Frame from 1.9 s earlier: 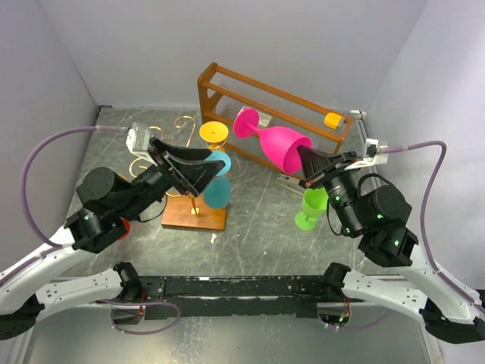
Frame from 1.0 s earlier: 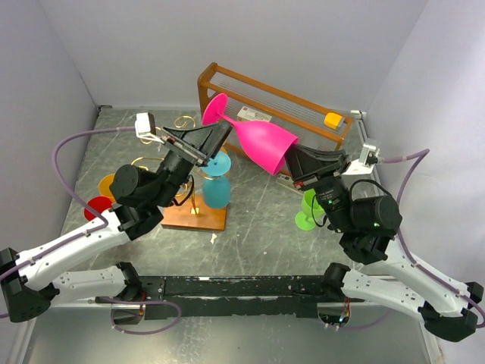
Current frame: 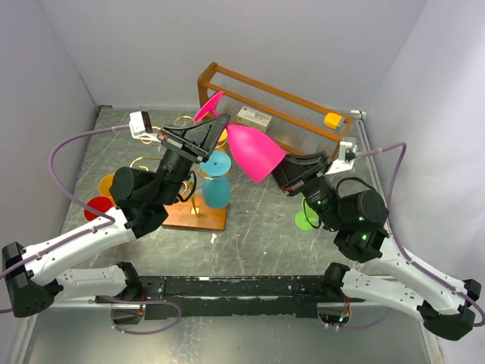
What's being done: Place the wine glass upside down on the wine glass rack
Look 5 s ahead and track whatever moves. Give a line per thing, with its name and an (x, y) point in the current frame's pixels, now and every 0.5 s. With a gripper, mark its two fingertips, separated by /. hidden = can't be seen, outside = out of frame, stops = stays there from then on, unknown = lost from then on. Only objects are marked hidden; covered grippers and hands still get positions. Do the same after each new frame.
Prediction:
pink wine glass: (244, 142) (211, 126) (180, 112) (164, 118) (171, 117) (179, 115) (181, 113) (174, 117) (170, 120) (171, 120) (167, 119)
robot's left gripper: (225, 114)/(225, 114) (195, 96)/(195, 96) (179, 98)/(179, 98) (168, 107)/(168, 107) (182, 115)/(182, 115) (167, 110)/(188, 129) (135, 131)/(151, 148) (146, 134)/(156, 144) (153, 130)/(164, 136) (141, 132)/(152, 136) (172, 136)/(174, 138)
robot's right gripper: (264, 152)/(266, 151) (280, 161)/(289, 155) (240, 133)/(249, 126) (189, 125)/(196, 121) (184, 117)/(187, 115) (183, 115)/(183, 115) (185, 113)/(185, 113) (174, 125)/(174, 125) (171, 133)/(171, 133) (177, 132)/(177, 131) (176, 135)/(176, 135)

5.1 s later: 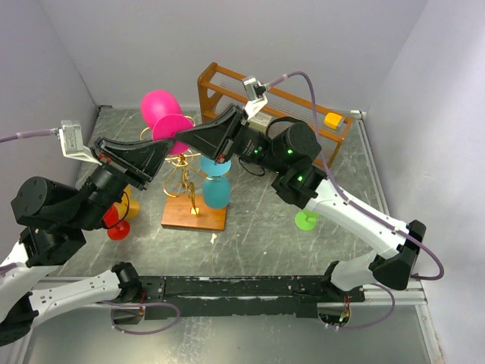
pink wine glass: (165, 119) (154, 108) (155, 99) (141, 85) (123, 107) (126, 136) (129, 149) (135, 153) (148, 153) (152, 147) (150, 141)
robot's left gripper: (172, 136)/(172, 136) (173, 124)/(173, 124) (185, 114)/(185, 114) (166, 88)/(166, 88) (135, 103)/(135, 103) (128, 123)/(128, 123) (137, 136)/(137, 136) (139, 140)/(139, 140) (152, 141)/(152, 141) (158, 134)/(158, 134) (152, 126)/(152, 126)
robot's right gripper: (176, 135)/(176, 134) (184, 139)/(191, 133) (220, 144)/(228, 140) (234, 155)/(243, 152) (241, 157)/(248, 155) (238, 161)/(246, 160) (239, 161)/(247, 160) (239, 160)/(247, 160) (246, 160)/(253, 159) stops

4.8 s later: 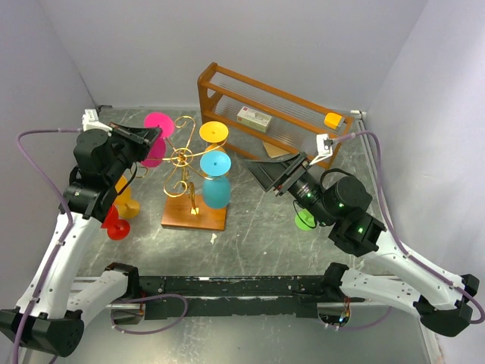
pink wine glass: (154, 142) (143, 142) (141, 150) (149, 156) (157, 156) stops
green wine glass: (312, 207) (312, 207) (312, 207) (312, 207) (312, 207) (313, 207) (316, 210) (319, 211) (312, 202) (312, 179) (316, 164)
robot's left gripper: (157, 129)/(157, 129) (147, 128)/(147, 128) (143, 135)/(143, 134) (135, 141)/(136, 139) (116, 150)/(125, 143) (104, 153)/(128, 151) (120, 155)/(143, 161) (119, 155)/(142, 164) (122, 156)/(144, 165) (148, 152)/(163, 170) (176, 149)/(177, 161)
robot's right gripper: (245, 161)/(253, 160) (245, 161)/(253, 161) (245, 161)/(253, 162) (253, 162)/(261, 164) (271, 168)/(286, 174) (298, 182)/(317, 188) (310, 193)/(326, 199) (303, 194)/(309, 195) (308, 192)/(309, 192) (316, 166)/(317, 166) (326, 156)/(326, 156)

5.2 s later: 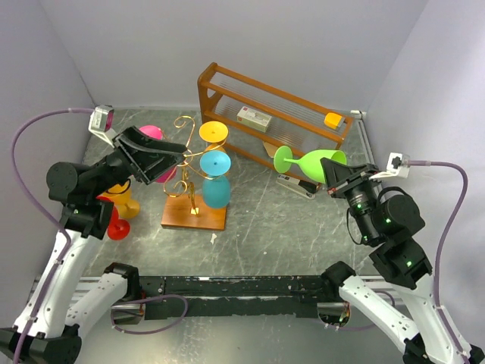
green wine glass: (313, 164) (307, 158) (299, 150) (292, 143) (287, 142) (275, 144) (271, 147) (268, 152) (263, 159) (255, 168) (238, 191)
robot's left gripper: (185, 147)/(183, 155) (244, 153)/(246, 158) (270, 152)/(278, 151) (267, 146)/(276, 142) (263, 142)/(268, 139) (256, 133)/(260, 131) (257, 129)/(259, 128) (257, 126)/(258, 126) (256, 134)/(257, 134) (254, 147)/(256, 148) (243, 181)/(244, 183)
robot's right gripper: (323, 157)/(324, 157) (320, 152)/(320, 152) (315, 144)/(315, 144) (314, 144)/(314, 144) (307, 150)/(308, 149) (293, 159)/(293, 159) (282, 169)/(282, 169) (282, 173)/(282, 173) (283, 185)/(289, 174) (293, 183)/(306, 175) (280, 171)/(285, 166)

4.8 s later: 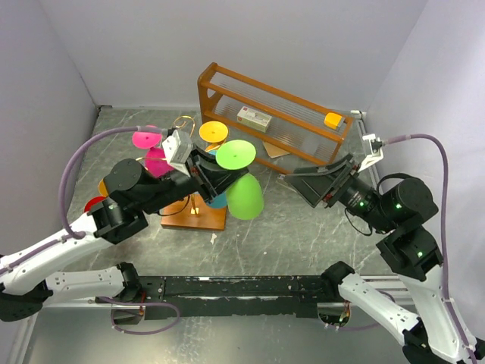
green wine glass: (242, 182) (232, 210) (230, 213) (246, 208) (254, 188) (258, 177) (257, 175) (257, 152) (233, 96) (183, 89) (175, 103)
robot's left gripper: (246, 166)/(247, 167) (239, 201)/(240, 203) (239, 204)/(240, 206) (257, 202)/(257, 204) (244, 183)/(251, 204) (234, 176)/(242, 184) (249, 172)/(250, 172) (253, 152)/(253, 152) (228, 91)/(228, 91) (177, 79)/(177, 79) (166, 90)/(166, 90)
robot's right gripper: (286, 174)/(294, 169) (263, 176)/(262, 176) (259, 185)/(257, 185) (254, 189)/(254, 189) (262, 172)/(262, 172) (261, 165)/(261, 165) (260, 168)/(260, 168) (268, 164)/(273, 164) (295, 164)/(302, 163) (291, 169)/(298, 169) (281, 171)/(291, 174)

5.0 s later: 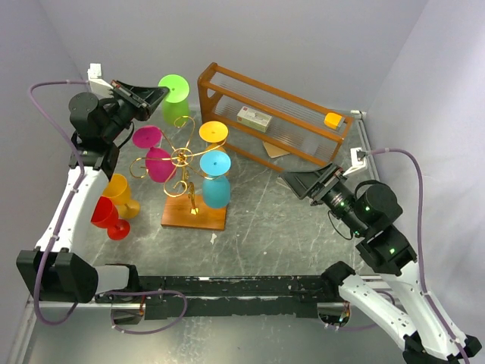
green wine glass: (175, 102) (173, 114) (172, 123) (172, 128) (176, 133) (182, 134) (189, 134) (188, 129) (183, 126) (177, 126) (174, 127)
robot's left gripper: (167, 89)/(167, 89) (163, 97)/(163, 97) (163, 108)/(163, 108) (164, 115)/(164, 115) (168, 120)/(168, 120) (175, 122)/(175, 122) (183, 118)/(183, 118) (186, 112)/(186, 112) (184, 109)/(184, 109) (177, 111)/(177, 111) (177, 114)/(177, 114)

